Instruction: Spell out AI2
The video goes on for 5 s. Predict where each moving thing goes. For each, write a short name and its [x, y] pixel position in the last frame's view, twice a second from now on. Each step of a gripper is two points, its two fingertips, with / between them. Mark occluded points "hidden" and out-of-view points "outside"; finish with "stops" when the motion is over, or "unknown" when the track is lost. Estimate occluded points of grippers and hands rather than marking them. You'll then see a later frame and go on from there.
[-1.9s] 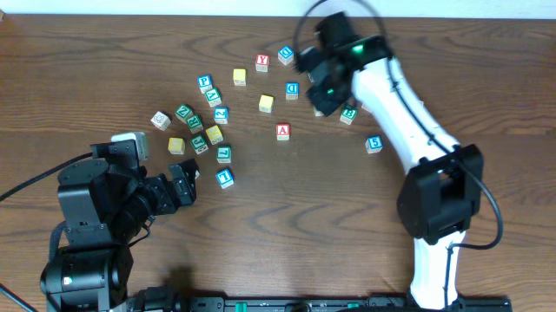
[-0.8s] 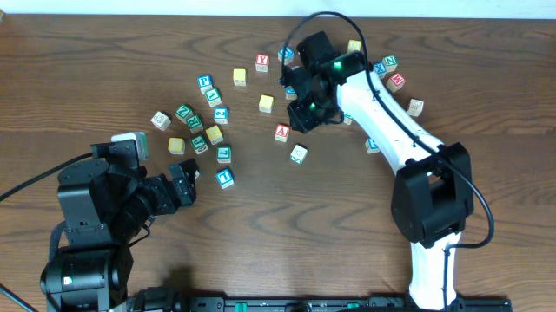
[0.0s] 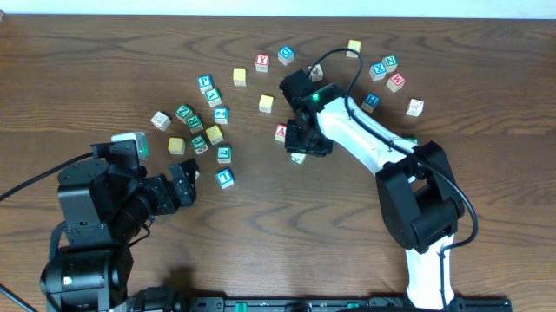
red letter I block: [299, 155] [301, 156] [300, 155] [302, 151] [310, 150] [313, 149] stops
robot's right gripper: [294, 149]/[310, 152] [293, 152]/[307, 153] [292, 156]/[307, 156] [297, 147]/[306, 146] [302, 154]/[312, 143] [300, 143]/[316, 133] [305, 141]/[325, 146] [308, 145]/[325, 149] [317, 142]/[331, 143] [323, 143]/[323, 143] [323, 145]/[323, 145]

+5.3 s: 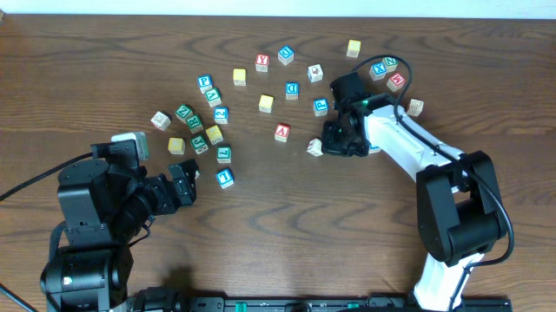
red letter I block: [315, 147] [310, 146] [310, 146] [310, 146] [308, 146] [306, 145] stops
robot's right gripper: [332, 150]/[332, 150] [323, 141]/[323, 141] [317, 140]/[317, 140] [318, 143]/[318, 143] [325, 153]/[325, 153] [314, 139]/[314, 139] [311, 140]/[311, 140] [315, 146]/[315, 146] [309, 134]/[309, 134] [307, 138]/[307, 138] [308, 142]/[308, 142]

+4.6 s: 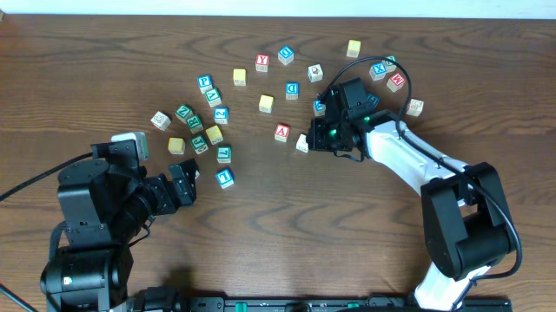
robot's right gripper: [307, 139]/[307, 139] [308, 142]/[308, 142] [308, 141]/[308, 141] [308, 142]/[308, 142] [320, 151]/[320, 151] [318, 144]/[318, 144] [312, 143]/[312, 143] [311, 139]/[311, 139] [308, 139]/[308, 139] [308, 147]/[308, 147] [308, 144]/[308, 144]

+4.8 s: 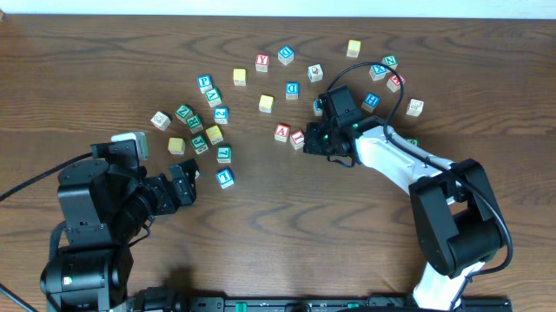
red letter I block: [298, 140] [297, 139] [296, 138] [292, 135] stops
robot's right gripper: [309, 143]/[309, 143] [309, 144]/[309, 144] [303, 143]/[303, 143] [300, 140]/[300, 140] [299, 134]/[299, 134] [298, 129]/[298, 129] [299, 127]/[300, 127] [289, 100]/[289, 100] [285, 110]/[285, 110] [285, 115]/[285, 115] [284, 119]/[284, 119]

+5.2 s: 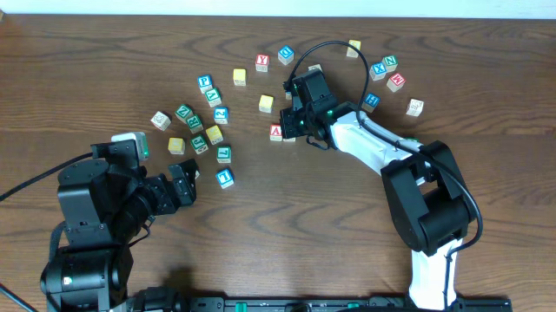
robot's left gripper: [148, 170]/[193, 163] [148, 170]/[193, 163] [148, 170]/[193, 163] [148, 170]/[193, 163] [148, 170]/[193, 163] [148, 170]/[193, 163] [148, 170]/[193, 163] [148, 170]/[193, 163] [144, 165]/[189, 158] [143, 159]/[189, 152] [182, 112]/[214, 107]
robot's right gripper: [284, 121]/[284, 121] [287, 114]/[287, 114] [299, 130]/[299, 130] [295, 132]/[295, 132] [294, 129]/[294, 129] [293, 129]/[293, 129] [294, 130]/[294, 130] [319, 106]/[326, 106] [336, 110]/[351, 111] [353, 102]/[371, 103] [355, 106]/[373, 107]

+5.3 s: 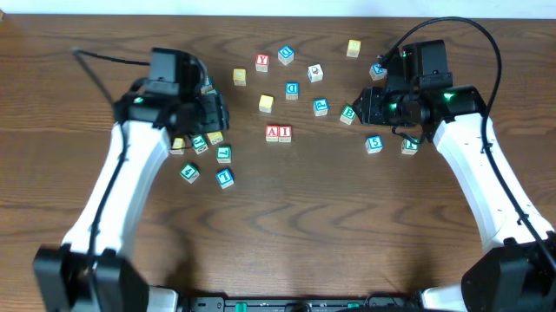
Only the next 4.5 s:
robot's left gripper: [198, 120]/[227, 115] [204, 117]/[234, 113] [209, 112]/[236, 109] [212, 113]/[235, 110] [211, 110]/[234, 107] [213, 111]/[234, 108] [216, 111]/[231, 109] [212, 109]/[225, 108] [211, 111]/[225, 109] [212, 114]/[225, 112]
robot's right gripper: [354, 106]/[373, 108] [354, 107]/[374, 108] [354, 109]/[375, 111] [353, 111]/[375, 112] [354, 114]/[376, 116] [353, 115]/[376, 116] [353, 115]/[378, 117] stops

